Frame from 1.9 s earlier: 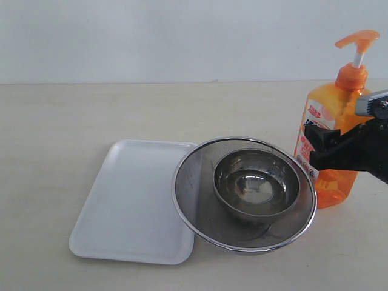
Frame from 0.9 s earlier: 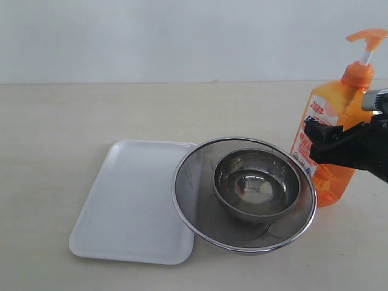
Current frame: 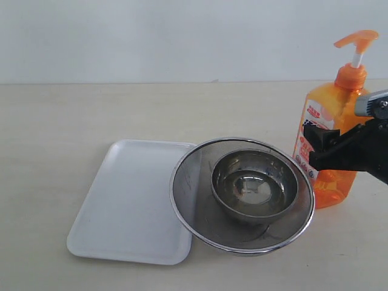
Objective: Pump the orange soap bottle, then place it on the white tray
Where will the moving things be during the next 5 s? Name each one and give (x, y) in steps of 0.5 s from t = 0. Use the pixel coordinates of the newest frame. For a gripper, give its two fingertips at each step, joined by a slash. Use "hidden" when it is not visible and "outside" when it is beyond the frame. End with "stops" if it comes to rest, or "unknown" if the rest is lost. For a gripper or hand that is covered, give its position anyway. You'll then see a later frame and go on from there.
orange soap pump bottle: (332, 135) (335, 128) (339, 109) (330, 41) (144, 25) (121, 94) (120, 124) (125, 134) (129, 141) stops
robot's right gripper: (306, 128)/(342, 118) (308, 121)/(344, 112) (314, 102)/(352, 93) (313, 20)/(359, 6) outside (92, 93)/(132, 71) (93, 124)/(130, 104) (104, 132)/(140, 114) (93, 127)/(142, 103) (95, 128)/(145, 106) (97, 134)/(155, 111)

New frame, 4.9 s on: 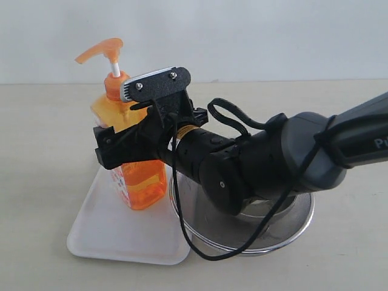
robot's left gripper: outside outside outside outside outside outside outside (8, 91)/(11, 90) (56, 135)/(59, 134) (76, 124)/(78, 124) (79, 132)/(82, 131)
robot's right gripper: (96, 133)/(154, 110) (94, 132)/(154, 108) (98, 153)/(159, 126) (104, 169)/(169, 136) (144, 187)/(164, 174) (165, 169)/(165, 169) (183, 124)/(183, 124) (196, 125)/(196, 125) (213, 94)/(213, 94) (187, 107)/(187, 107) (174, 114)/(174, 114)

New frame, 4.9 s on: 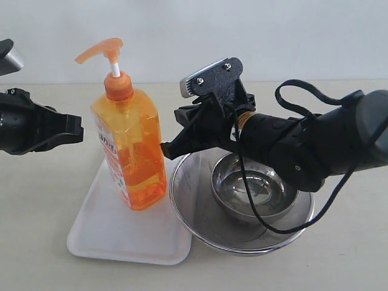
robot's left gripper: (78, 130)/(81, 130) (78, 131)/(81, 131) (79, 124)/(82, 124) (90, 130)/(92, 130) (97, 134)/(99, 134) (98, 133)/(100, 133) (101, 134)/(104, 134) (101, 134)/(103, 133) (95, 132)/(98, 132) (55, 115)/(58, 115) (5, 118)/(7, 118)
robot's right gripper: (177, 113)/(177, 113) (166, 128)/(166, 128) (163, 131)/(163, 131) (162, 132)/(162, 132) (157, 143)/(157, 143) (144, 148)/(144, 148) (149, 151)/(149, 151) (154, 149)/(154, 149) (159, 146)/(159, 146) (206, 102)/(206, 102) (266, 71)/(266, 71)

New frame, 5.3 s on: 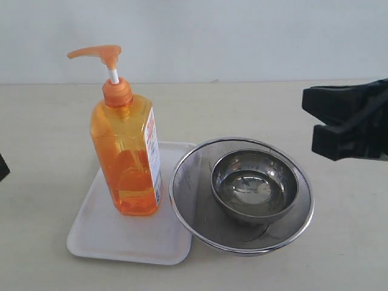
robot's left gripper: outside (34, 224)/(35, 227) (34, 225)/(35, 227) outside outside outside outside outside stops
robot's right gripper: (307, 94)/(307, 94) (346, 136)/(346, 136) (346, 136)/(346, 136) (345, 135)/(345, 135) (346, 136)/(346, 136) (346, 136)/(346, 136) (346, 136)/(346, 136) (346, 136)/(346, 136) (346, 136)/(346, 136) (357, 127)/(357, 127) outside

